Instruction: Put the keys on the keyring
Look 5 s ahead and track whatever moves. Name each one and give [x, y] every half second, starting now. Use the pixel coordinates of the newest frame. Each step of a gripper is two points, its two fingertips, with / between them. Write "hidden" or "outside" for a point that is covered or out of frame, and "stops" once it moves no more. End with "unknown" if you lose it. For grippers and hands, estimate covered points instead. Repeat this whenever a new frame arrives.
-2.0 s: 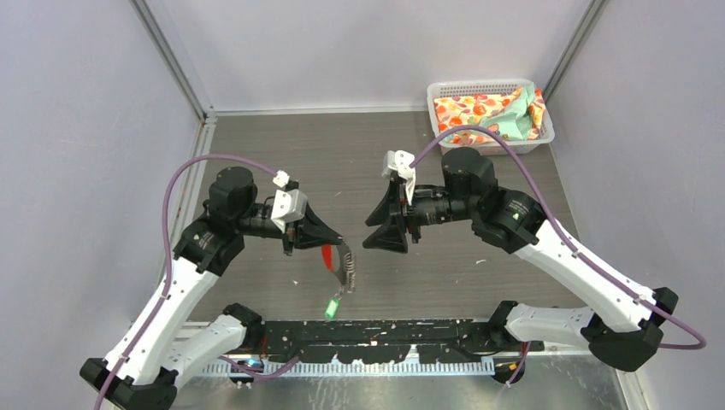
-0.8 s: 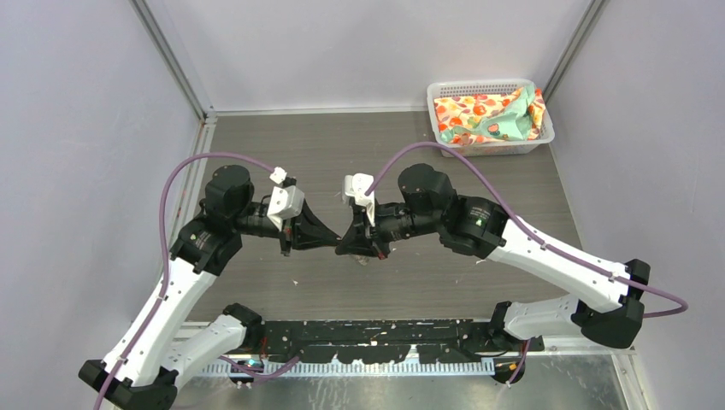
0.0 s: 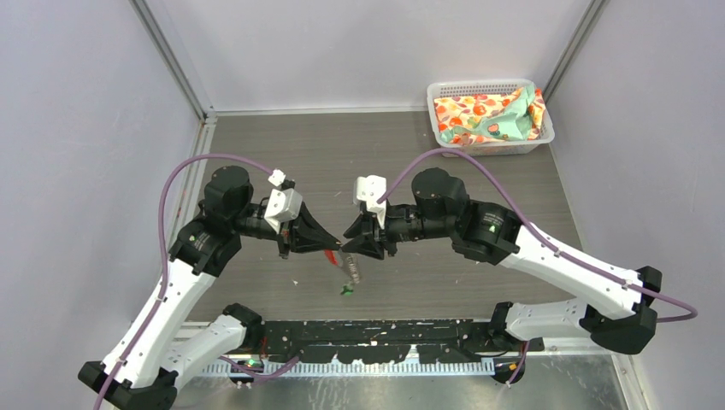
key with green tag: [347, 290] [353, 264] [350, 274] [347, 283] [342, 285] [350, 286] [350, 276] [334, 300] [345, 291] [349, 292] [353, 293]
robot's left gripper: [339, 245]/[339, 247] [339, 243]/[338, 245] [334, 232]/[334, 252] [333, 228]/[335, 245] [338, 244]/[337, 248] [337, 245]/[337, 251] [334, 247]/[334, 248] [324, 253]/[324, 254] [323, 260]/[323, 261] stops
robot's right gripper: [343, 248]/[344, 236] [341, 243]/[341, 243] [342, 236]/[342, 236] [343, 242]/[343, 242] [342, 245]/[342, 245] [341, 244]/[341, 244] [342, 245]/[344, 234] [358, 234]/[364, 213] [358, 237]/[365, 216] [357, 245]/[364, 224] [352, 246]/[367, 209]

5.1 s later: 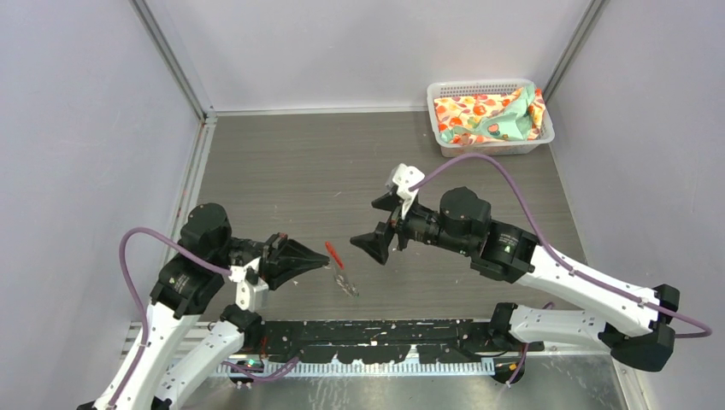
metal keyring holder with red grip: [341, 268] [333, 271] [330, 270] [326, 268] [329, 271] [331, 275] stops
key with green tag: [355, 293] [337, 305] [333, 304] [330, 302] [337, 294] [344, 285] [346, 288] [343, 289] [340, 293] [342, 300] [343, 301]
key with blue tag: hidden [404, 213] [404, 213] [404, 213] [404, 213] [404, 213] [404, 213] [404, 213] [403, 214] [382, 224] [370, 243]
robot's right gripper: [353, 237]/[372, 203] [412, 186]/[443, 189] [418, 211]/[446, 221] [420, 214]/[447, 225] [422, 218]/[444, 229] [418, 215]/[435, 226] [414, 215]/[424, 222] [412, 215]/[417, 219] [414, 215]/[414, 215] [384, 212]/[384, 212] [364, 235]/[364, 235]

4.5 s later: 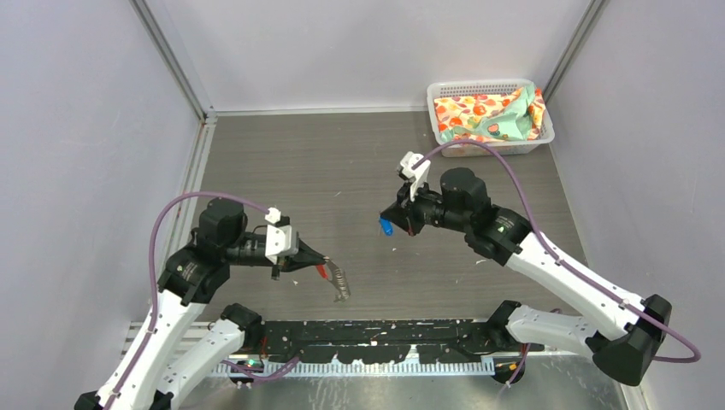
metal keyring holder with red grip: [333, 276] [334, 276] [334, 276] [333, 276] [331, 282] [324, 286] [319, 286] [322, 283] [323, 284] [329, 283] [334, 281]
key with green tag: [341, 299] [343, 301] [344, 302] [344, 301] [340, 308] [332, 312] [327, 312] [330, 310] [332, 309] [335, 309] [342, 304]
key with blue tag: [385, 225] [369, 244] [359, 256] hidden hidden hidden [366, 261] hidden [375, 259] stops
robot's left gripper: [325, 259]/[325, 260] [327, 260]/[327, 261] [326, 267]/[326, 268] [322, 269]/[322, 271] [321, 272]/[321, 273] [317, 269]/[316, 270] [312, 277]/[311, 278] [314, 270]/[314, 272] [315, 272]/[315, 273] [324, 265]/[323, 267] [326, 263]/[326, 264]
robot's right gripper: [383, 213]/[383, 213] [363, 237]/[363, 237] [349, 258]/[349, 258] [346, 255]/[346, 255] [347, 249]/[347, 249] [348, 256]/[348, 256] [372, 266]/[372, 266] [370, 262]/[371, 260] [360, 239]/[372, 224] [337, 255]/[338, 230] [332, 270]/[331, 254]

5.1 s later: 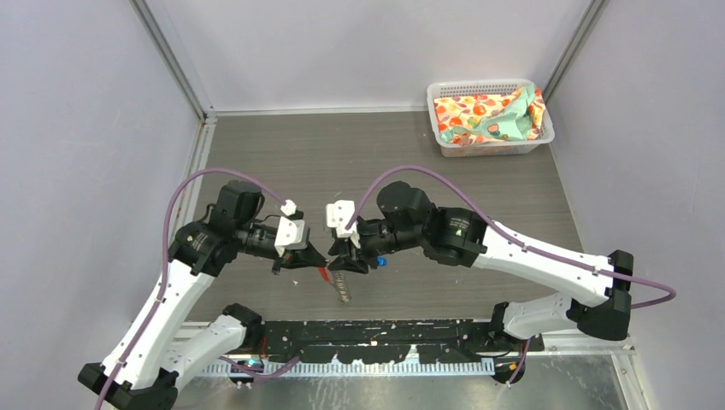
metal keyring holder with red grip: [334, 281] [332, 276] [329, 270] [324, 262] [328, 266] [335, 269] [335, 273] [321, 282] [313, 288] [317, 286] [323, 283]
key with green tag: [344, 301] [342, 301] [336, 294] [323, 288] [325, 291] [348, 285] [362, 282] [327, 306] [308, 321] [327, 312] [344, 303]
robot's left gripper: [326, 263]/[326, 264] [326, 262]/[326, 263] [325, 255]/[323, 273] [322, 247]/[323, 256] [324, 250]/[324, 252] [324, 255]/[324, 257] [315, 267]/[315, 269] [311, 275]/[311, 276] stops
robot's right gripper: [329, 267]/[329, 254] [329, 261]/[329, 260] [329, 254]/[329, 254] [325, 248]/[325, 248] [323, 248]/[323, 248] [335, 261]/[339, 239] [363, 239]/[383, 218] [369, 266]/[384, 252] [362, 258]/[373, 248] [359, 264]/[369, 255] [359, 264]/[366, 258]

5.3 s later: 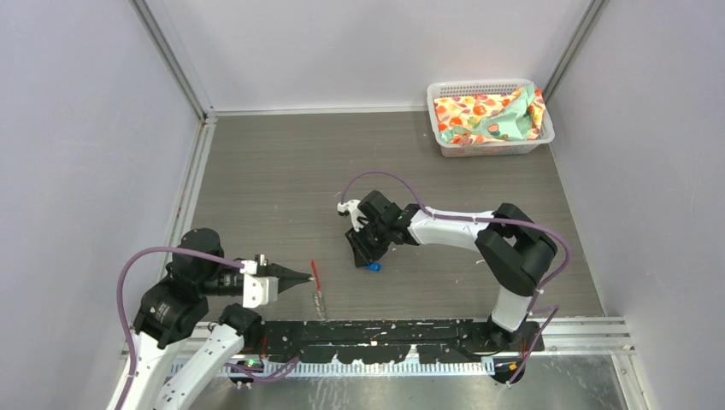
key with green tag: [323, 318] [310, 318] [339, 302] [329, 309] [318, 318] [346, 300] [346, 300] [334, 306] [334, 307] [329, 316] [338, 320]
key with blue tag: [372, 266] [370, 266] [369, 265] hidden hidden [372, 267] [372, 267] hidden hidden hidden [359, 259]
robot's right gripper: [358, 265]/[363, 260] [358, 265]/[363, 259] [356, 254]/[376, 234] [364, 250]/[389, 233] [361, 274]/[375, 258] [358, 268]/[367, 256] [359, 265]/[364, 258] [362, 259]/[362, 258] [363, 255]/[363, 255] [367, 248]/[367, 248] [356, 261]/[356, 261]

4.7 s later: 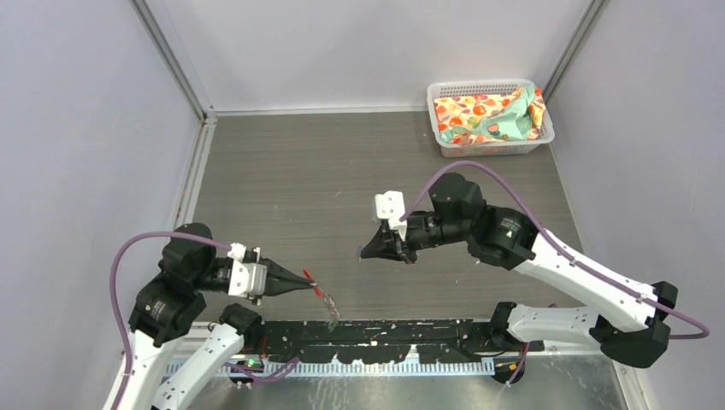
metal keyring holder with red grip: [322, 293] [326, 292] [323, 292] [326, 286] [333, 285] stops
key with green tag: [333, 324] [342, 317] [317, 325] [324, 315] [340, 306] [338, 316] [325, 324] [334, 310] [341, 307] [337, 315] [330, 318]
key with blue tag: [362, 255] [356, 262] [347, 267] [343, 266] hidden hidden hidden [336, 279] hidden hidden hidden
robot's left gripper: [313, 283]/[313, 284] [316, 281]/[316, 283] [318, 278]/[317, 279] [320, 276]/[319, 277] [323, 282]/[323, 283] [326, 278]/[326, 279] [326, 277]/[326, 279] [327, 277]/[326, 278] stops
robot's right gripper: [362, 253]/[362, 253] [353, 264]/[353, 264] [349, 268]/[349, 268] [344, 264]/[344, 264] [344, 260]/[344, 260] [339, 273]/[339, 273] [336, 276]/[336, 276] [332, 278]/[332, 278] [334, 274]/[334, 274] stops

